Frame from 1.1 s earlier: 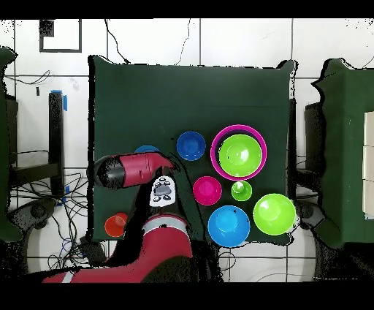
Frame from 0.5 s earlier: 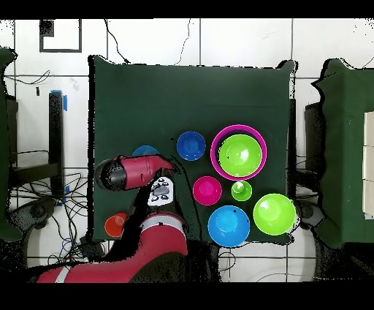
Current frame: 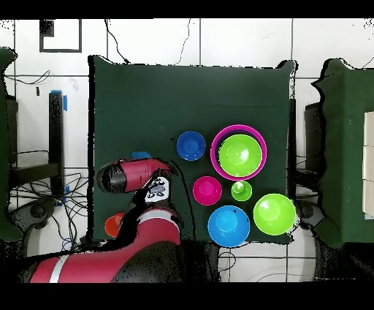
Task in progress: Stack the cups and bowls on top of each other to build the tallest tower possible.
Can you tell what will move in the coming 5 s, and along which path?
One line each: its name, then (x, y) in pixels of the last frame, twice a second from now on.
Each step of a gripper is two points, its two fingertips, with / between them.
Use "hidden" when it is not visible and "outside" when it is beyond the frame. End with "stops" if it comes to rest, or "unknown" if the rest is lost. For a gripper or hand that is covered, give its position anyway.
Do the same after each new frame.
small light blue bowl: (141, 166) (143, 168) (145, 167) (151, 166) (163, 164) stops
gripper: (133, 165)/(142, 171) (139, 169)/(139, 169) (139, 169)/(139, 169) (137, 165)/(137, 165) (136, 161)/(136, 161) (138, 160)/(139, 160) (136, 157)/(145, 164) (141, 162)/(150, 169) (145, 167)/(154, 173) (153, 169)/(162, 176) (153, 173)/(162, 180)

